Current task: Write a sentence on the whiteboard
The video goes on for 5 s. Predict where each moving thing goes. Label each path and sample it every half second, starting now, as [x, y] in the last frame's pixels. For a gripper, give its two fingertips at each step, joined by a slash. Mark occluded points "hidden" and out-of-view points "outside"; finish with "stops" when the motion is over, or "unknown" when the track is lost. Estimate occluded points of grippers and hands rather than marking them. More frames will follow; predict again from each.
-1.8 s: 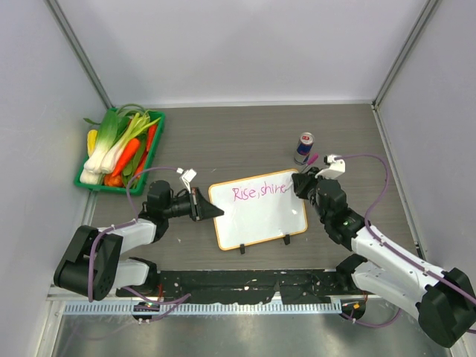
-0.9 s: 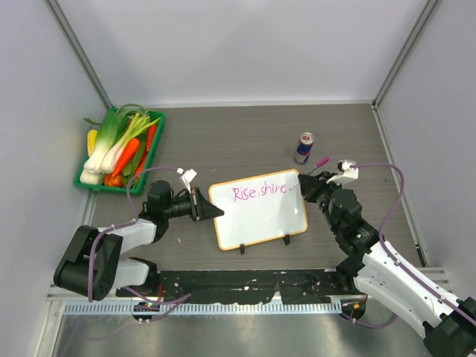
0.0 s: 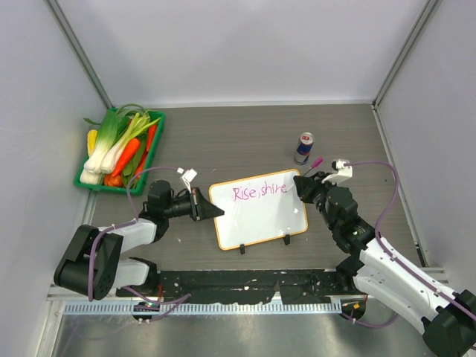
marker with pink cap: [304, 175] [304, 175] [302, 176] [300, 177] [295, 179] [287, 182] [284, 182] [282, 182] [282, 183] [280, 185] [282, 187]
robot's right gripper: [296, 177]/[299, 178] [296, 178]/[299, 178] [294, 178]/[297, 179] [293, 178]/[296, 178] [287, 182]/[290, 182] [279, 184]/[281, 184] [275, 185]/[277, 184] [274, 186]/[277, 185] [275, 186]/[277, 186] [273, 188]/[276, 188] [276, 191]/[279, 191]

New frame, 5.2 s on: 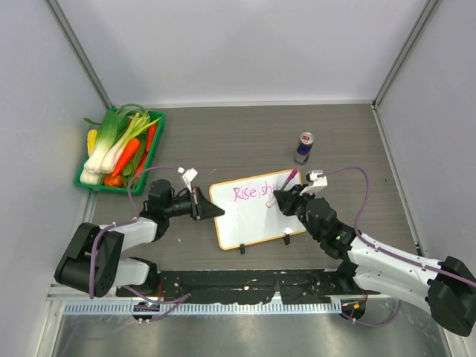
marker with pink cap: [283, 188] [283, 184] [283, 181] [284, 179] [287, 178] [286, 180] [287, 182] [289, 186] [288, 186] [288, 184] [287, 182]
robot's right gripper: [277, 191]/[279, 191] [279, 186]/[282, 186] [276, 184]/[279, 184] [276, 183]/[278, 183] [280, 181]/[282, 181] [279, 183]/[282, 183] [280, 185]/[282, 185] [283, 189]/[285, 189] [282, 189]/[285, 189] [281, 187]/[284, 187] [279, 185]/[282, 185]

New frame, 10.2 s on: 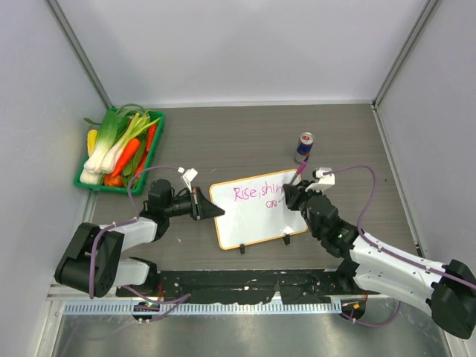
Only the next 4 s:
marker with pink cap: [292, 182] [292, 182] [297, 180] [298, 187] [298, 200] [301, 221] [308, 242] [310, 248] [310, 248]
robot's left gripper: [223, 212]/[223, 212] [223, 212]/[223, 212] [223, 212]/[223, 212] [219, 211]/[222, 211] [210, 209]/[222, 210] [207, 208]/[221, 210] [203, 207]/[218, 207] [200, 197]/[215, 192] [196, 194]/[212, 185]
robot's right gripper: [286, 185]/[289, 185] [286, 184]/[289, 185] [291, 182]/[294, 182] [289, 187]/[292, 187] [290, 202]/[293, 202] [294, 226]/[297, 227] [294, 224]/[312, 232] [287, 205]/[307, 211] [290, 197]/[312, 201]

